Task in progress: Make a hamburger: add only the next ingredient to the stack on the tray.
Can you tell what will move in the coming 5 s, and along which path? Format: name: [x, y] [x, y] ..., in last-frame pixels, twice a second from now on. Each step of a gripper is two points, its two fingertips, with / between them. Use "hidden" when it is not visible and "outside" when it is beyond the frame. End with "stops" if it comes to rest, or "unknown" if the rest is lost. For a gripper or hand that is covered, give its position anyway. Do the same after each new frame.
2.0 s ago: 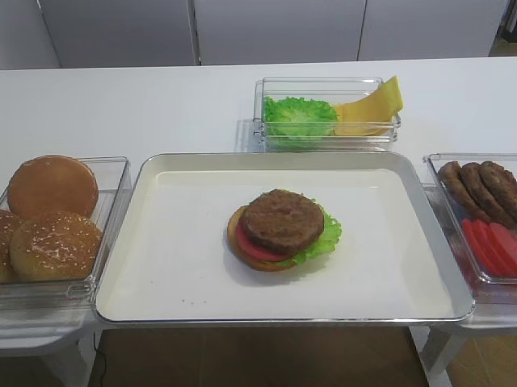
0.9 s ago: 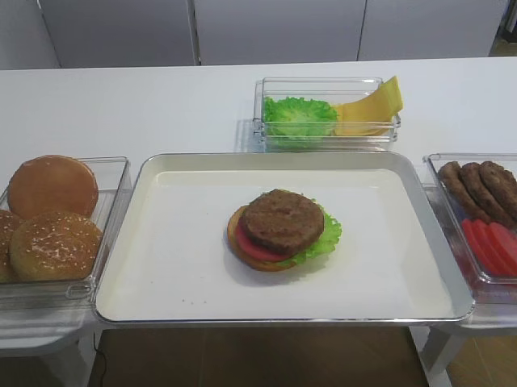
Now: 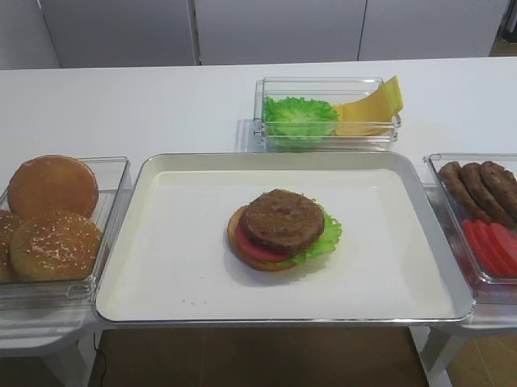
robot's right gripper: outside outside outside [461, 47]/[501, 54] [391, 37]/[418, 42] [369, 72]/[391, 77] [367, 80]/[388, 85] [374, 84]/[379, 85] [376, 85]/[376, 85] [372, 87]/[381, 89] [376, 76]/[386, 78]

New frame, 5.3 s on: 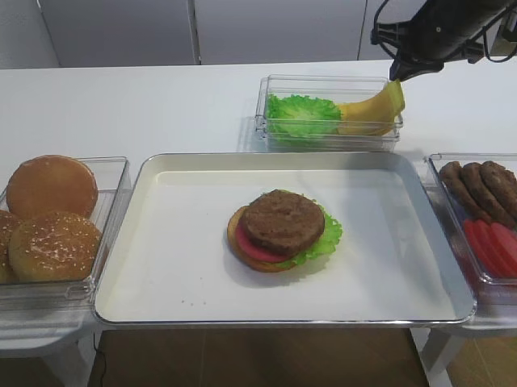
yellow cheese slice: [376, 109] [376, 109] [376, 109] [380, 104] [384, 99] [397, 80] [408, 68] [420, 65] [424, 60] [421, 77] [391, 111]
robot's right gripper: [379, 77]/[383, 77] [376, 78]/[385, 80] [378, 79]/[383, 80] [379, 79]/[379, 79] [380, 61]/[381, 61] [385, 39]/[385, 39] [392, 22]/[393, 22] [404, 11]/[404, 11] [403, 2]/[404, 2] [400, 25]/[400, 25] [356, 65]/[357, 65]

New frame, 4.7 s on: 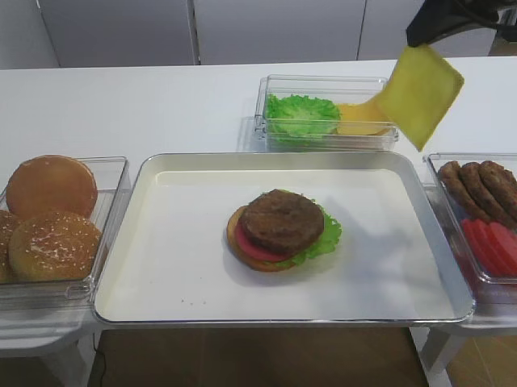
yellow cheese slice: [419, 94] [369, 123] [319, 152] [269, 181] [274, 192] [282, 203] [288, 206] [293, 206] [299, 215] stops
robot's right gripper: [394, 38]/[395, 39] [319, 76]/[319, 76] [255, 95]/[255, 95] [223, 133]/[224, 133] [231, 158]/[231, 158] [254, 161]/[255, 161] [263, 167]/[264, 166] [272, 170]/[273, 169] [276, 175]/[277, 175] [276, 172]/[276, 172] [275, 171]/[275, 170]

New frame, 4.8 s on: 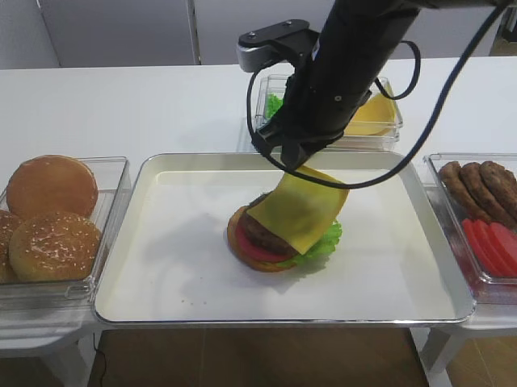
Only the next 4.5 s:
robot's right gripper: [275, 171]/[275, 171] [268, 174]/[282, 166] [280, 158]/[318, 136] [413, 91]/[444, 86] [478, 113]/[511, 110] outside outside outside outside outside

